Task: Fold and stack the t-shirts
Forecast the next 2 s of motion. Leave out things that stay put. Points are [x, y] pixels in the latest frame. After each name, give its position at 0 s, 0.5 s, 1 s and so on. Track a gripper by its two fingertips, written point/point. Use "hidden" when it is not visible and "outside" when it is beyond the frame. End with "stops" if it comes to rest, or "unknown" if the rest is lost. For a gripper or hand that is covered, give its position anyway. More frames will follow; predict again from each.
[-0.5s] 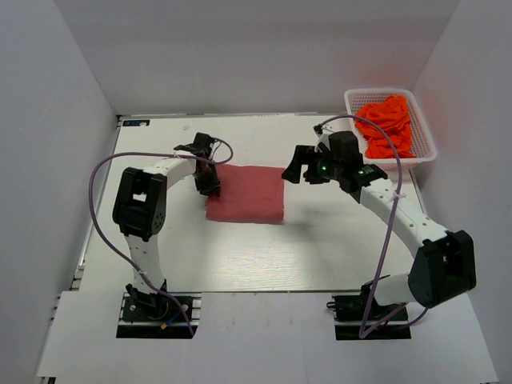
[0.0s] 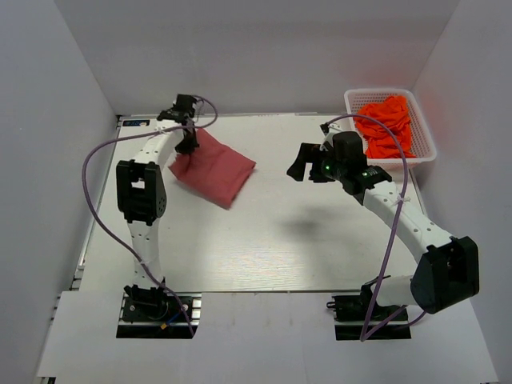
folded pinkish-red t-shirt: [212, 168] [166, 149] [156, 145] [151, 143] [151, 143]
robot's left gripper: [187, 154]/[187, 154] [136, 144]/[137, 144] [126, 132]/[127, 132] [113, 137]/[134, 126] [134, 128]/[157, 115]
robot's right gripper: [288, 171]/[310, 172] [292, 153]/[315, 155] [293, 151]/[315, 154] [294, 151]/[317, 154] [296, 157]/[318, 160]

